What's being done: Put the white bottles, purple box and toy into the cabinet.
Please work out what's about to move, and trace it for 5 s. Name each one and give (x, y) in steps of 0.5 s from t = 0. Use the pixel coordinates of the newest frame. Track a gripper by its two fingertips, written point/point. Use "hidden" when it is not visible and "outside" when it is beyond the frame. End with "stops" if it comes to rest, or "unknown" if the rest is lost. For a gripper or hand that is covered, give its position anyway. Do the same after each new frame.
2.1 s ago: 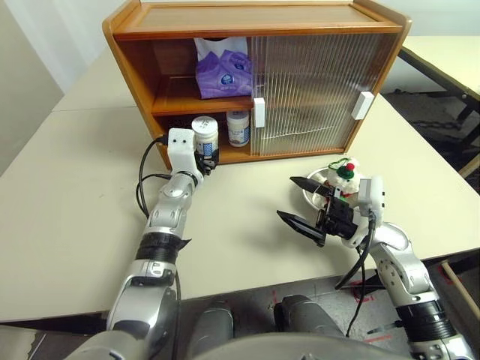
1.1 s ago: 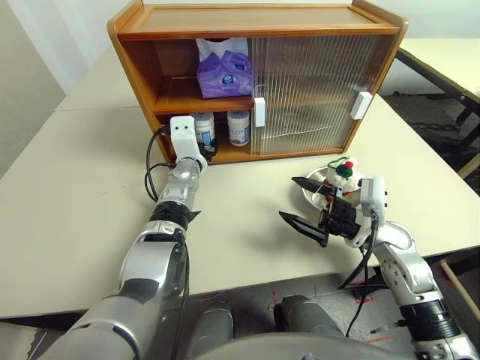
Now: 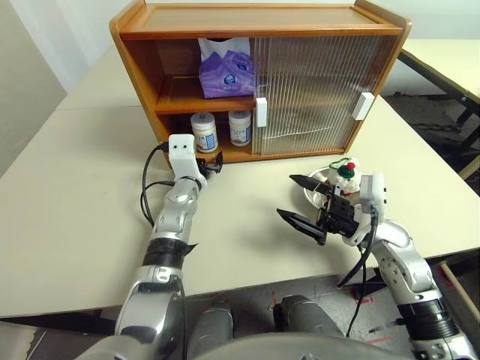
white bottle with blue label: (205, 132) (205, 132) (205, 132) (203, 133) (200, 134) (198, 135) (196, 136) (196, 136) (196, 136) (198, 135) (203, 134)
ribbed glass sliding door: (307, 92) (307, 92) (307, 92) (306, 92) (303, 92) (300, 93) (294, 93) (276, 95) (250, 97) (230, 97) (211, 97)
ribbed glass sliding door: (320, 92) (320, 92) (320, 92) (319, 92) (316, 92) (312, 92) (310, 92) (310, 92) (310, 92) (312, 92) (318, 92)
white plush toy in Christmas outfit: (343, 187) (344, 187) (345, 187) (343, 187) (340, 187) (337, 186) (335, 185) (334, 185) (334, 185) (337, 186) (343, 188)
left gripper: (185, 150)/(222, 151) (202, 144)/(236, 152) (227, 137)/(257, 153) (253, 128)/(271, 140) (273, 122)/(278, 123) (272, 112)/(277, 113) (262, 108)/(266, 108) (243, 108)/(247, 109) (219, 112)/(224, 112) (198, 116)/(203, 116) (177, 118)/(182, 119)
right gripper: (276, 209)/(289, 176) (287, 213)/(301, 182) (302, 219)/(315, 190) (313, 217)/(327, 189) (321, 215)/(337, 185) (317, 224)/(332, 191) (313, 229)/(330, 194) (312, 229)/(328, 195) (312, 227)/(328, 192) (312, 225)/(326, 191) (311, 223)/(323, 188)

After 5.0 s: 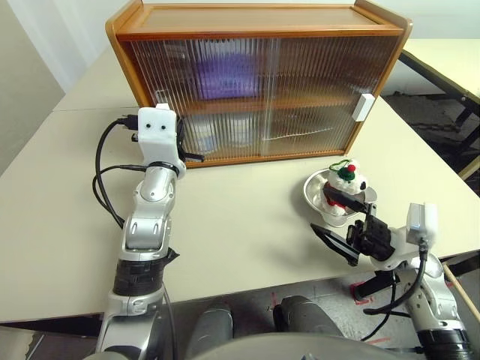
ribbed glass sliding door: (211, 97) (201, 98) (205, 97) (191, 97) (195, 96) (196, 96) (195, 96) stops
ribbed glass sliding door: (318, 92) (318, 92) (323, 93) (309, 89) (316, 89) (315, 89) (315, 89) (310, 88) (294, 89) (266, 90) (251, 91)
white plush toy in Christmas outfit: (343, 188) (341, 188) (347, 191) (334, 185) (339, 188) (338, 187) (338, 187) (339, 188) (338, 189) (332, 188) (327, 187)
left gripper: (177, 118)/(182, 119) (167, 119)/(172, 119) (197, 128)/(226, 142) (200, 161)/(221, 193) (209, 165)/(229, 197) (210, 165)/(229, 198) (212, 168)/(231, 202) (213, 171)/(233, 205) (213, 173)/(233, 207) (214, 178)/(233, 213) (214, 178)/(233, 214)
right gripper: (311, 223)/(323, 188) (307, 224)/(318, 187) (311, 223)/(321, 187) (329, 141)/(332, 135) (364, 73)/(365, 67) (377, 94)/(379, 89) (372, 105)/(373, 100) (361, 108)/(363, 103) (341, 109)/(343, 104) (315, 111)/(317, 106) (304, 113)/(306, 108)

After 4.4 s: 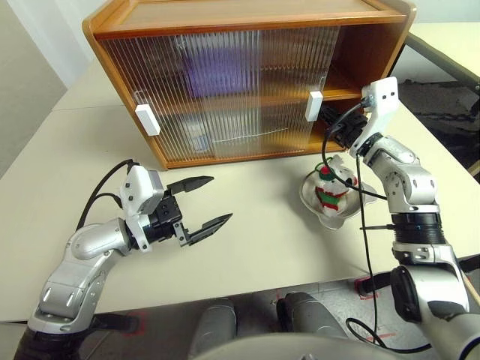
ribbed glass sliding door: (269, 90) (254, 91) (243, 91) (227, 91) (215, 92) (208, 92) (208, 92) (221, 90) stops
white plush toy in Christmas outfit: (333, 188) (328, 187) (320, 187) (319, 187) (319, 187) (317, 187) (317, 187) (325, 188) stops
left gripper: (215, 178)/(233, 213) (214, 178)/(233, 214) (213, 178)/(232, 214) (212, 178)/(231, 213) (213, 179)/(232, 214) (214, 167)/(236, 203) (214, 157)/(238, 194) (212, 157)/(236, 193) (215, 184)/(232, 221) (217, 196)/(233, 233) (219, 200)/(233, 237)
right gripper: (317, 110)/(319, 106) (306, 112)/(308, 107) (297, 112)/(299, 107) (285, 112)/(287, 108) (275, 111)/(277, 106) (270, 110)/(272, 106) (270, 112)/(278, 105) (305, 130)/(319, 106) (311, 191)/(307, 153) (305, 199)/(299, 160) (306, 200)/(301, 170)

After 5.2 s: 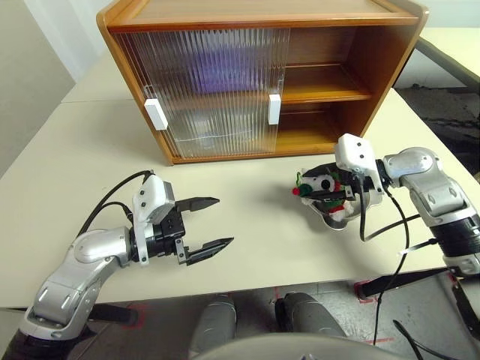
white plush toy in Christmas outfit: (325, 193) (324, 166) (324, 139) (325, 106) (325, 77) (324, 65) (324, 58) (320, 60) (307, 61) (301, 61) (301, 61)
left gripper: (220, 200)/(234, 238) (220, 186)/(237, 223) (220, 173)/(241, 208) (219, 160)/(244, 193) (220, 155)/(247, 186) (226, 153)/(254, 184) (228, 153)/(256, 183) (230, 154)/(259, 185) (232, 155)/(262, 186) (233, 158)/(261, 190) (232, 163)/(258, 198)
right gripper: (302, 196)/(301, 175) (305, 160)/(305, 144) (307, 123)/(308, 112) (310, 81)/(313, 74) (315, 48)/(321, 41) (318, 36)/(327, 30) (325, 31)/(335, 25) (316, 29)/(337, 23) (307, 30)/(341, 23) (318, 47)/(351, 32) (343, 82)/(366, 63)

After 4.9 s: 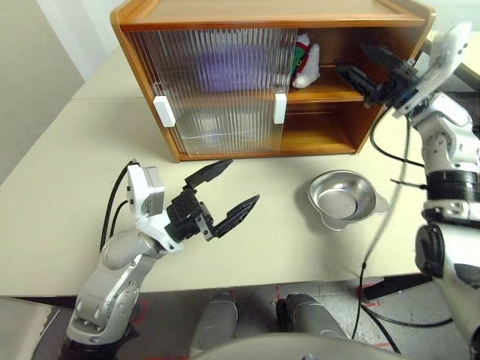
steel bowl with ears: (345, 198) (345, 198) (348, 200) (347, 199) (347, 199) (339, 181) (331, 163) (322, 140) (319, 124) (325, 119) (321, 119)
left gripper: (233, 160)/(259, 194) (229, 175)/(251, 213) (236, 198)/(249, 243) (237, 205)/(247, 251) (237, 212)/(245, 258) (235, 201)/(246, 243) (233, 190)/(248, 229) (232, 183)/(249, 219) (234, 179)/(252, 214) (244, 171)/(266, 201) (243, 169)/(266, 198)
right gripper: (335, 67)/(361, 44) (374, 146)/(383, 136) (387, 188)/(388, 186) (380, 196)/(380, 194) (376, 202)/(375, 200) (370, 181)/(369, 179) (364, 161)/(363, 159) (353, 141)/(353, 138) (345, 128)/(346, 125) (349, 124)/(350, 121) (343, 124)/(343, 121)

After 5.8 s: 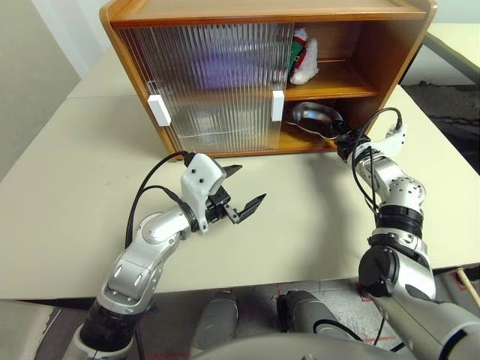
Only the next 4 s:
left gripper: (242, 166)/(266, 193) (243, 166)/(267, 195) (244, 167)/(268, 196) (243, 169)/(266, 199) (233, 172)/(256, 202) (225, 169)/(248, 199) (222, 162)/(246, 193) (221, 158)/(246, 189) (221, 158)/(246, 188)
right gripper: (332, 125)/(333, 121) (334, 133)/(334, 122) (329, 140)/(330, 135) (311, 149)/(312, 147) (281, 143)/(282, 140) (260, 128)/(261, 125) (258, 115)/(259, 112) (260, 109)/(261, 106) (261, 106)/(263, 103)

